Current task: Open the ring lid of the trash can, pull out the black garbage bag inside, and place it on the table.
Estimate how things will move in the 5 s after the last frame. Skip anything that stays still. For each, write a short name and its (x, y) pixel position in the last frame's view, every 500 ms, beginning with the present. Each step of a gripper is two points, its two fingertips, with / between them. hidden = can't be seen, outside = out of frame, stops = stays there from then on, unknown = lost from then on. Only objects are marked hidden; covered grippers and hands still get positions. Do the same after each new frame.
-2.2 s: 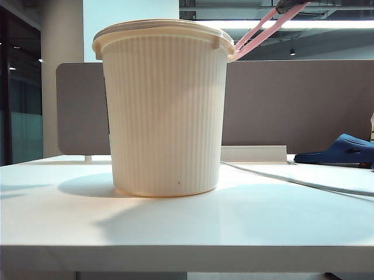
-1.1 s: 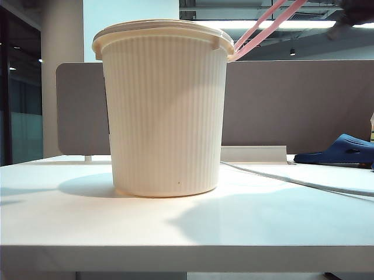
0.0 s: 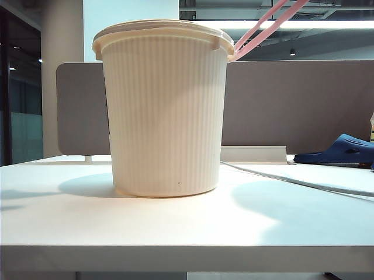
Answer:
black garbage bag: hidden hidden hidden hidden hidden hidden (363, 29) (352, 55) (344, 84) (347, 110) (341, 117)
robot's right gripper: outside outside outside outside outside outside outside outside outside outside (353, 8)/(353, 8)

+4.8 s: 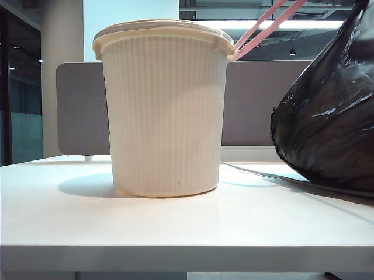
black garbage bag: (341, 117) (340, 118) (337, 114) (338, 112) (340, 114) (342, 114) (342, 116) (338, 130) (335, 140) stops
robot's right gripper: (353, 0)/(353, 0) (345, 7)/(346, 7) (330, 5)/(340, 7) outside outside outside outside outside outside outside outside

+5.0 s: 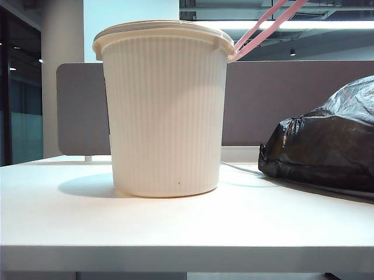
robot's left gripper: outside outside outside outside outside (3, 52)/(5, 50) (5, 88)/(7, 87) (4, 106)/(6, 104) (2, 122)/(3, 121) (2, 122)/(3, 121) outside

